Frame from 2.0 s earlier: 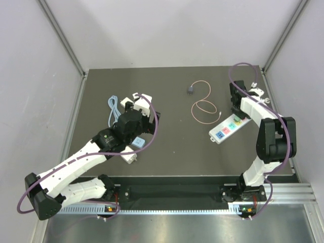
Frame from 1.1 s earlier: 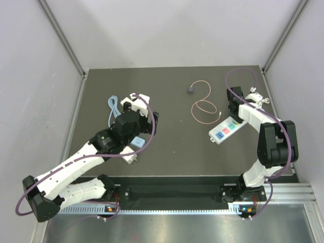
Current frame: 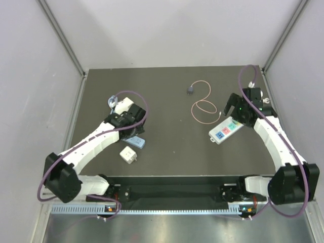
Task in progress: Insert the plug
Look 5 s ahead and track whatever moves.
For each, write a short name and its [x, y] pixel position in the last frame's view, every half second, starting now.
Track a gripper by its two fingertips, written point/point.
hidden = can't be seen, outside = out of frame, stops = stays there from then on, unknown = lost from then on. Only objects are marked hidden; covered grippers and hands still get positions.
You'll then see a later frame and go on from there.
white cube adapter with orange print: [129, 155] [129, 155] [131, 156] [144, 152] hidden hidden [180, 149] [181, 148] [181, 147] [190, 132] [214, 117]
robot's left gripper: [120, 137]/[136, 131] [117, 152]/[130, 143] [124, 157]/[134, 151] [137, 149]/[149, 148] [163, 144]/[173, 153] [172, 145]/[178, 156] [173, 145]/[178, 157] [173, 143]/[179, 156] [173, 144]/[179, 157] [172, 139]/[180, 157] [169, 132]/[181, 149]
robot's right gripper: [224, 113]/[240, 121] [215, 112]/[231, 118] [212, 113]/[227, 118] [207, 115]/[221, 119] [195, 123]/[203, 128] [182, 136]/[188, 139] [177, 146]/[184, 147] [174, 147]/[181, 148] [175, 149]/[179, 150] [189, 130]/[194, 131] [210, 114]/[219, 114]

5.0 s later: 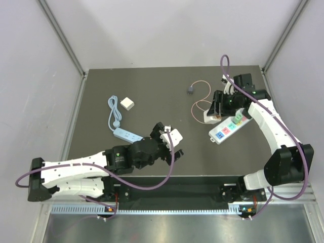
white cube adapter with orange print: [212, 116] [240, 117] [233, 124] [231, 127] stops
robot's left gripper: [169, 132]/[181, 149] [155, 119]/[171, 128] [151, 121]/[167, 131] [149, 123]/[165, 133] stops
robot's right gripper: [209, 115]/[218, 115] [235, 115]/[246, 114] [226, 125]/[235, 122] [227, 128]/[235, 124] [225, 126]/[233, 122] [225, 127]/[233, 123] [226, 128]/[233, 124] [226, 128]/[233, 124] stops

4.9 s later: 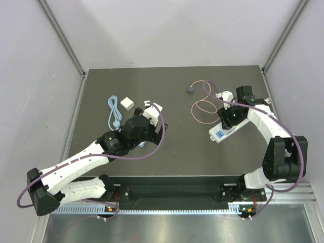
robot's left gripper: [147, 122]/[164, 132] [148, 122]/[164, 132] [148, 122]/[164, 132] [148, 122]/[164, 132] [148, 122]/[164, 132] [148, 122]/[164, 132] [148, 122]/[164, 132] [147, 121]/[163, 132] [150, 123]/[167, 132] [144, 103]/[163, 100] [121, 103]/[135, 99]
robot's right gripper: [224, 127]/[232, 122] [222, 126]/[230, 121] [223, 127]/[232, 122] [225, 127]/[238, 121] [229, 118]/[238, 114] [236, 115]/[236, 115] [231, 127]/[231, 127] [232, 119]/[232, 119] [220, 116]/[229, 118] [192, 115]/[208, 115] [189, 118]/[204, 118]

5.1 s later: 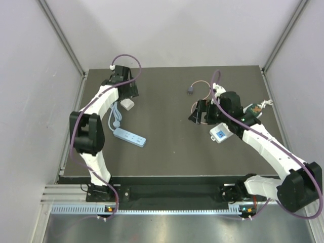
plain white charger plug: [127, 104] [128, 104] [129, 104] [149, 117] [176, 125] [182, 126] [182, 127] [182, 117] [185, 116] [190, 110] [191, 109]
robot's left gripper: [121, 99]/[135, 96] [120, 106]/[133, 101] [125, 106]/[134, 103] [142, 116]/[152, 118] [172, 121]/[180, 129] [175, 124]/[183, 132] [174, 124]/[182, 133] [174, 115]/[185, 123] [179, 107]/[185, 111] [182, 110]/[186, 112] [189, 111]/[190, 112]
robot's right gripper: [189, 118]/[204, 117] [189, 120]/[204, 118] [189, 121]/[204, 119] [191, 120]/[205, 119] [191, 117]/[201, 119] [181, 124]/[187, 124] [181, 124]/[183, 124] [184, 116]/[185, 115] [189, 113]/[189, 112] [195, 109]/[195, 107] [195, 109]/[195, 107]

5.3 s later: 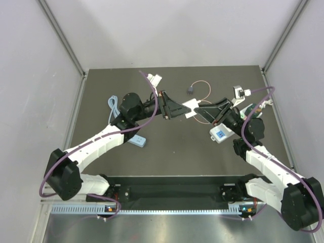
plain white charger plug: [191, 108] [173, 104] [133, 118] [128, 128] [126, 131] [124, 133] [124, 136] [124, 136] [124, 136] [123, 139] [124, 138]
robot's left gripper: [190, 109]/[191, 110] [169, 103]/[174, 104] [130, 119]/[137, 121] [123, 126]/[129, 128] [119, 130]/[124, 133] [120, 132]/[126, 135] [121, 135]/[127, 138] [121, 135]/[126, 137] [120, 134]/[126, 136] [120, 137]/[125, 139] [119, 143]/[125, 145]
robot's right gripper: [195, 107]/[195, 106] [194, 115]/[198, 109] [194, 121]/[201, 114] [193, 125]/[199, 117] [191, 127]/[197, 121] stops

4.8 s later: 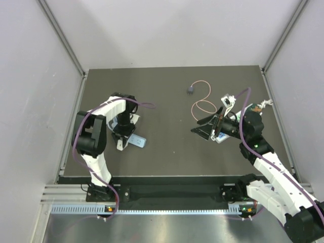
plain white charger plug: [121, 143] [127, 131] [128, 127] stops
light blue power strip: [130, 138] [135, 127] stops
robot's left gripper: [118, 145]/[123, 147] [123, 132]/[129, 134] [123, 125]/[130, 127] [124, 120]/[132, 123] [127, 116]/[127, 116] [128, 124]/[128, 124] [128, 122]/[128, 122] [130, 101]/[139, 103] [144, 110]/[152, 110] [144, 108]/[152, 108] [144, 108]/[152, 107]
robot's right gripper: [191, 128]/[197, 121] [191, 128]/[198, 122] [191, 128]/[198, 123] [191, 128]/[198, 124] [190, 128]/[198, 124] [190, 126]/[198, 124] [191, 123]/[201, 122] [191, 105]/[206, 107] [185, 89]/[197, 92] [187, 90]/[195, 92] [187, 92]/[190, 92]

